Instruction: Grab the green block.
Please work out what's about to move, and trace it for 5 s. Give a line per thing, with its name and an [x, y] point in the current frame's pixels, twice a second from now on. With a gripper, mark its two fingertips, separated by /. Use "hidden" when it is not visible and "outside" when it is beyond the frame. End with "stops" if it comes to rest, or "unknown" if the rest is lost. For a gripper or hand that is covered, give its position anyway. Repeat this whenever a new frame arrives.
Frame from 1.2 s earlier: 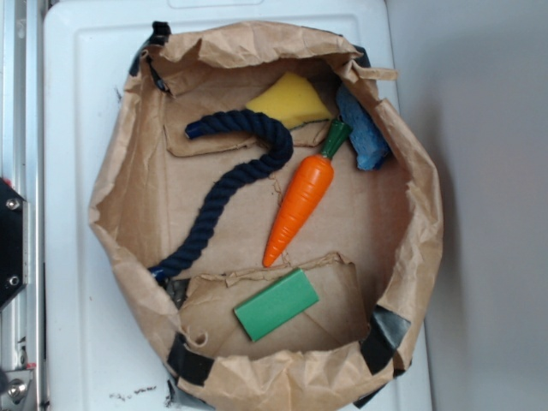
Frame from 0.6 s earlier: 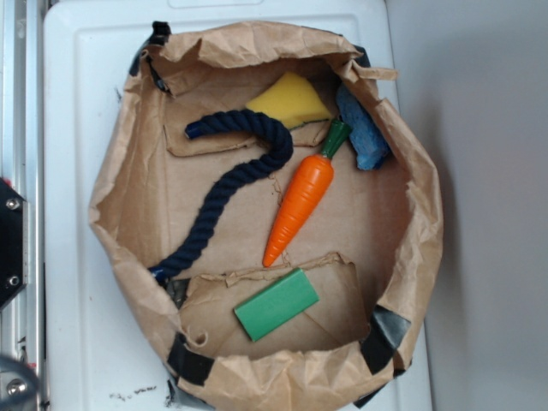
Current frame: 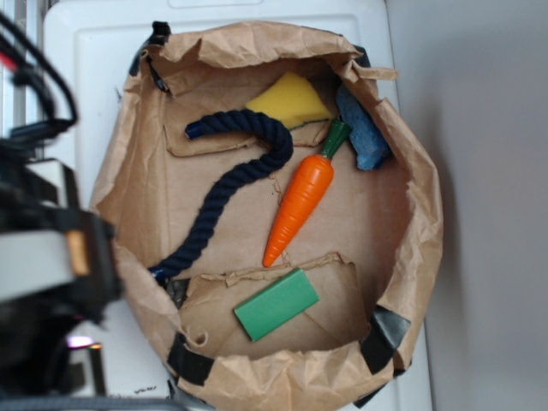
green block: [277, 305] [277, 305] hidden hidden hidden [277, 305] [277, 305] [277, 305] [277, 305] [286, 305] [295, 306]
robot gripper: [58, 214]/[73, 349] [155, 214]/[185, 343] [174, 213]/[208, 340] [201, 207]/[242, 330] [218, 191]/[261, 307] [224, 185]/[267, 293] [203, 225]/[247, 326] [215, 256]/[256, 340] [247, 280]/[284, 339] [271, 287]/[301, 334] [292, 272]/[316, 316]

